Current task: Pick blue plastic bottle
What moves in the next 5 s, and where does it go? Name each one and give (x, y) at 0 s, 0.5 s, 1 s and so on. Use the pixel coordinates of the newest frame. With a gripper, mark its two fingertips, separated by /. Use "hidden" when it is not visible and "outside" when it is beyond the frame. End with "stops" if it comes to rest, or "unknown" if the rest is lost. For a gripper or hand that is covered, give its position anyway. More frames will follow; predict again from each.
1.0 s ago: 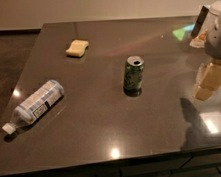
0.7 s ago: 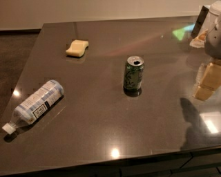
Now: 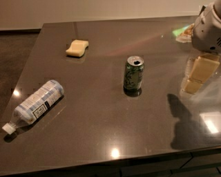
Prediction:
robot gripper: (186, 95)/(178, 39) (166, 87)/(153, 33) (146, 82)/(126, 29) (130, 83)/(101, 34) (116, 88)/(77, 43) (111, 91)/(67, 49) (110, 90)/(66, 47) (103, 86)/(57, 50) (89, 85)/(43, 57) (80, 92)/(33, 69) (71, 99)/(25, 79)

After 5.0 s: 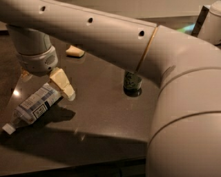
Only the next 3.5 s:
blue-labeled plastic bottle: (36, 105) (36, 105) (37, 105) (38, 104) (40, 104) (35, 95) (29, 84) (20, 74)
robot gripper: (71, 99)/(25, 79) (69, 105)/(22, 90) (65, 106)/(25, 93) (60, 104)/(30, 94) (55, 103)/(36, 94) (52, 95)/(32, 85) (47, 85)/(26, 74) (39, 76)/(16, 65)

